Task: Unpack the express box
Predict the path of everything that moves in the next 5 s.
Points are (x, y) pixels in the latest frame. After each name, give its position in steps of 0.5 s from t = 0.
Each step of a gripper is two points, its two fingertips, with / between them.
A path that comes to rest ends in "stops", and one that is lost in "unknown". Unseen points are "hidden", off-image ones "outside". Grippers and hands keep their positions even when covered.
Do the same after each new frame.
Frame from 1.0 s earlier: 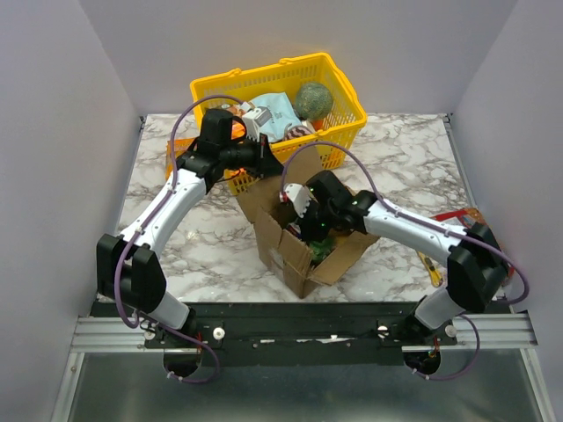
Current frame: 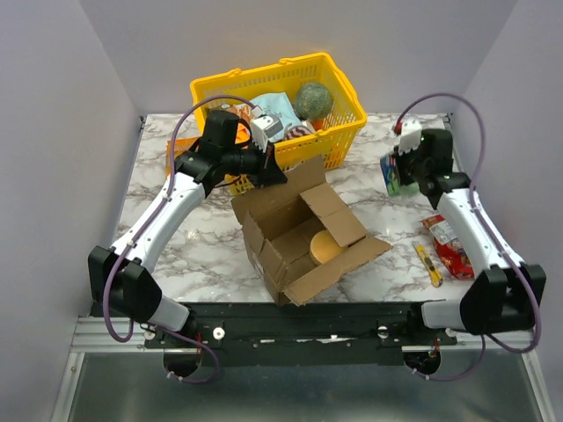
brown cardboard box: (302, 234) (302, 234) (302, 234) (304, 236) (309, 240) (313, 244) (312, 240) (312, 234) (310, 231) (311, 235) (301, 234)
blue and green sponge pack: (398, 175) (398, 211) (398, 225) (398, 225) (398, 225) (398, 225) (398, 225) hidden (398, 225) stops
round orange container: (327, 248) (327, 248) (327, 248) (329, 249) (332, 250) (335, 251) (334, 248) hidden (327, 229) (327, 213) (354, 139)
robot's left gripper: (287, 178)/(287, 178) (287, 178)/(287, 178) (289, 177)/(289, 177) (289, 175)/(289, 175) (291, 175)/(291, 175) (296, 184)/(296, 184) (301, 177)/(301, 177) (303, 177)/(303, 177) (301, 175)/(301, 175) (302, 177)/(302, 177) (287, 181)/(287, 181)
robot's right gripper: (397, 170)/(397, 170) (372, 159)/(390, 148) (308, 232)/(306, 218) (323, 218)/(322, 210) (354, 187)/(355, 180) (337, 222)/(337, 207) (317, 244)/(310, 232) (330, 256)/(319, 244) (325, 242)/(325, 242) (312, 213)/(312, 213) (366, 123)/(366, 123)

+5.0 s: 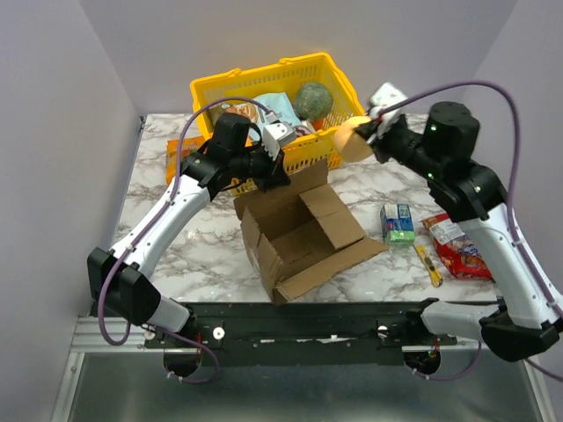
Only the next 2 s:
brown cardboard box: (301, 234) (279, 228) (282, 227) stops
round orange container: (354, 139) (421, 191) (410, 196) (401, 200) (401, 200)
robot's left gripper: (290, 180)/(290, 180) (278, 179)/(278, 179) (280, 160)/(290, 188) (234, 131)/(258, 153) (169, 140)/(200, 139)
robot's right gripper: (357, 127)/(357, 127) (426, 175)/(426, 175) (405, 171)/(433, 174) (425, 145)/(458, 151) (464, 94)/(505, 101)

